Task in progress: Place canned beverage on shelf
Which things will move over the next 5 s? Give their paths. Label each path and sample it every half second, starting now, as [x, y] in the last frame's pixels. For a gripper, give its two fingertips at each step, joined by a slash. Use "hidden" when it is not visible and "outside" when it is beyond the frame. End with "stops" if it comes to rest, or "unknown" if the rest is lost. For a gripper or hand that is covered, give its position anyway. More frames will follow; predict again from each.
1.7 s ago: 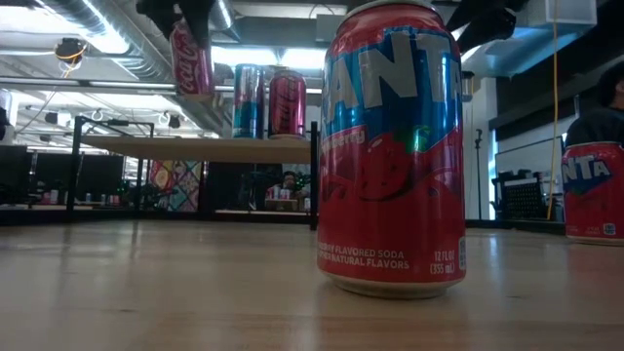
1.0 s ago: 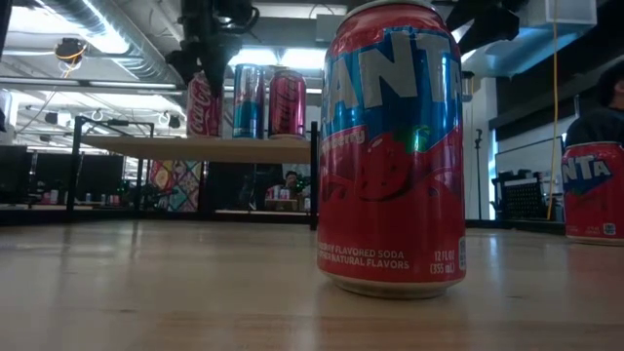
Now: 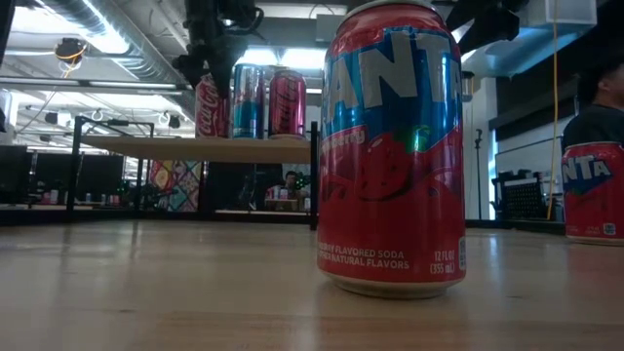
robot's left gripper: [206, 102]/[223, 98] [207, 104]/[223, 100] [205, 104]/[224, 100] [196, 49]/[215, 33] outside outside outside outside outside outside outside
robot's right gripper: [441, 31]/[451, 52] [441, 31]/[451, 52] [439, 28]/[449, 50] [440, 26]/[449, 50] [444, 21]/[445, 45] outside/[432, 21] outside/[401, 24] outside/[396, 42] outside/[398, 43] outside/[397, 45] outside/[399, 42]

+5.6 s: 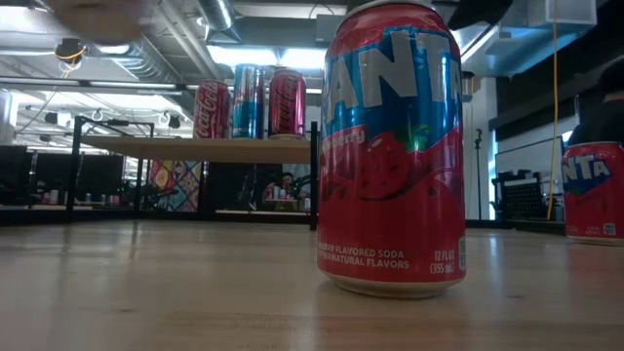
red and black Coca-Cola can: [99, 5] [126, 19] [152, 33] [183, 40] [234, 21] [248, 15] [222, 23] [198, 49] [202, 78] [206, 96] [208, 102]
robot's left gripper: outside [231, 3]/outside [216, 20]/[213, 3] [171, 50]/[162, 26] [223, 17]/outside [237, 6]/outside [242, 6]/outside [198, 39]/[188, 26] [208, 69]/[201, 58] [211, 90]/[206, 80] [215, 91]/[208, 82]
robot's right gripper: outside/[447, 25] outside/[488, 24] [500, 4]/[483, 32] [422, 5]/[422, 32] [326, 14]/[325, 24] [284, 17]/[284, 18] [277, 31]/[277, 31] [309, 35]/[309, 36] [311, 43]/[311, 44] stops

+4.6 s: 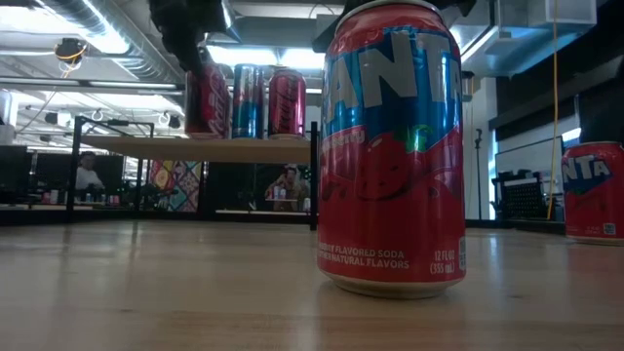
strawberry Fanta can: [595, 193] [595, 193] [595, 193] [595, 193] [595, 193] [595, 193] [595, 193] [595, 193] [574, 188] hidden [333, 132]
robot's left gripper: [211, 90]/[206, 80] [216, 91]/[209, 82] [221, 76]/[217, 68] [233, 20]/outside [243, 14]/outside [249, 10]/outside [249, 8]/outside [249, 8]/outside [249, 8]/outside outside outside
robot's right gripper: [313, 47]/[313, 47] [313, 47]/[313, 48] [313, 47]/[313, 48] [340, 53]/[341, 53] [455, 36]/[455, 36] [513, 66]/[530, 79] [577, 123]/[590, 125] [587, 158]/[604, 149] [596, 168]/[605, 165] [463, 109]/[460, 121] [382, 87]/[373, 97]

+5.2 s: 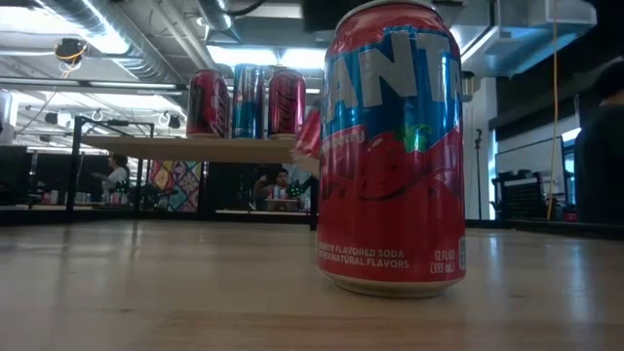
strawberry Fanta can: [333, 132] [310, 155] [286, 178] [286, 178] [286, 177] [286, 176] [287, 178] [288, 179] [291, 179] [295, 156] [246, 92]
robot's left gripper: outside [138, 39]/outside [144, 50]/outside [167, 50]/outside [260, 89]/[265, 42] [294, 135]/[303, 104] [294, 130]/[305, 100] [288, 126]/[299, 104] [287, 149]/[295, 130] [300, 161]/[311, 141] [249, 72]/[257, 35]
robot's right gripper: [351, 98]/[346, 106] [313, 134]/[305, 138] [306, 146]/[292, 149] [337, 27]/[326, 61] [456, 6]/[437, 35] [590, 19]/[555, 68] [597, 16]/[557, 66] [597, 15]/[556, 65] [580, 16]/[546, 63] stops

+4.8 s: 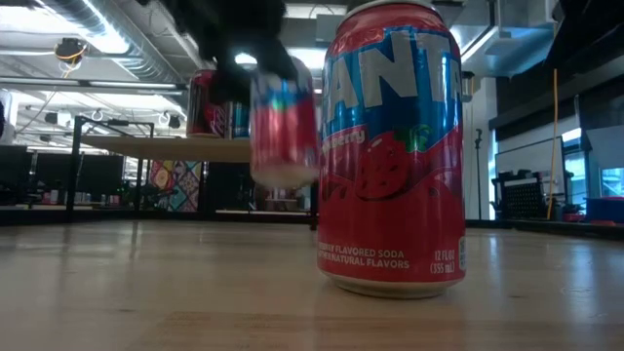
strawberry Fanta can: [284, 122] [189, 47] [139, 55] [152, 76] [168, 105] [174, 111] stops
robot's left gripper: [281, 116]/[291, 86] [192, 51]/[199, 18] [142, 48]/[152, 33] [154, 65]/[163, 57] [168, 98]/[178, 91] [176, 105]/[186, 97] [171, 107]/[184, 99] [173, 80]/[187, 72] outside outside outside
robot's right gripper: [582, 18]/[547, 64] [563, 20]/[536, 61] [514, 39]/[505, 72] [479, 27]/[478, 68] [484, 19]/[482, 67] [487, 18]/[484, 67] [486, 18]/[484, 67] [485, 17]/[485, 67] [496, 12]/[490, 67] outside/[490, 43] outside/[548, 8]

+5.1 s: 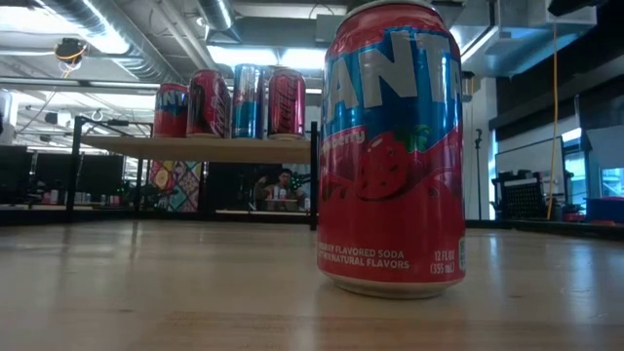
strawberry Fanta can: [392, 150] [392, 150] [392, 150] [390, 147] [383, 133] [263, 23] [139, 23] [124, 45] [134, 71] [150, 88] [158, 101]
robot's left gripper: outside outside [405, 21]/outside [383, 119]/[431, 56] [376, 99]/[417, 44] outside [153, 10]/outside [124, 30]/[134, 19] [136, 52]/[150, 44] [156, 74]/[171, 70] [161, 93]/[177, 86]
robot's right gripper: outside/[553, 7] outside/[575, 25] outside/[595, 22] outside/[608, 19] outside/[605, 19] outside/[590, 22] outside/[526, 50] outside/[477, 50] outside/[461, 46] stops

